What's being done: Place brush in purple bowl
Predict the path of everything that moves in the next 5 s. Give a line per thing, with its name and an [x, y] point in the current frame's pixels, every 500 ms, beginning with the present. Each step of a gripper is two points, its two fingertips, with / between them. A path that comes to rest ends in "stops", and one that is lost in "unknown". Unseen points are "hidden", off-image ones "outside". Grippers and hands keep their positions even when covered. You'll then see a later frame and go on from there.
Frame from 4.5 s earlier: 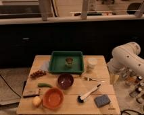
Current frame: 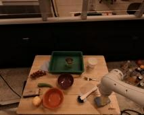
white dish brush with black bristles: [88, 94] [88, 94] [88, 94] [88, 94] [88, 94] [88, 94] [88, 94] [88, 94] [88, 94] [88, 93] [88, 91]
robot's right gripper: [103, 104]/[98, 87] [100, 103]/[94, 87] [96, 102]/[90, 86] [93, 102]/[87, 85] [90, 101]/[83, 85] [90, 99]/[82, 84] [89, 98]/[82, 84] [91, 97]/[84, 84] [90, 95]/[86, 87] [89, 91]/[89, 90] [90, 90]/[89, 89]

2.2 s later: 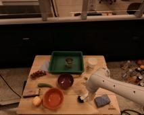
white dish brush with black bristles: [88, 94] [88, 94] [88, 94] [88, 94] [88, 94] [87, 91] [88, 91] [89, 90] [87, 88] [85, 86] [84, 84]
robot's right gripper: [90, 100]/[82, 85] [89, 98]/[82, 84] [90, 97]/[83, 83] [91, 97]/[85, 85] [89, 92]/[87, 88] [89, 91]/[88, 90] [91, 90]/[90, 89] [91, 89]/[90, 88] [87, 86]/[87, 85] [84, 83]/[83, 82] [81, 80]/[81, 79]

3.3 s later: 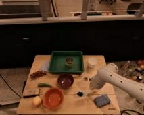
white dish brush with black bristles: [89, 91] [88, 89] [86, 87] [85, 85] [83, 83] [81, 82] [80, 80] [78, 78] [77, 76] [75, 74] [73, 72]
robot's right gripper: [91, 89]/[91, 89] [90, 88]/[90, 87] [86, 84]/[85, 83] [82, 81]/[82, 80] [80, 79]/[80, 78] [78, 77]/[77, 77] [78, 75]/[77, 74] [77, 74]/[77, 73] [77, 72]/[76, 72] [76, 72]/[76, 71] [76, 72]/[75, 71]

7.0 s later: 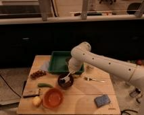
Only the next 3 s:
white dish brush with black bristles: [69, 74] [66, 76] [64, 77] [63, 78] [62, 78] [63, 80] [63, 81]
robot's right gripper: [71, 74]/[70, 73] [68, 75]/[68, 74] [65, 76]/[64, 76] [67, 79]/[62, 76] [70, 81]/[58, 74] stops

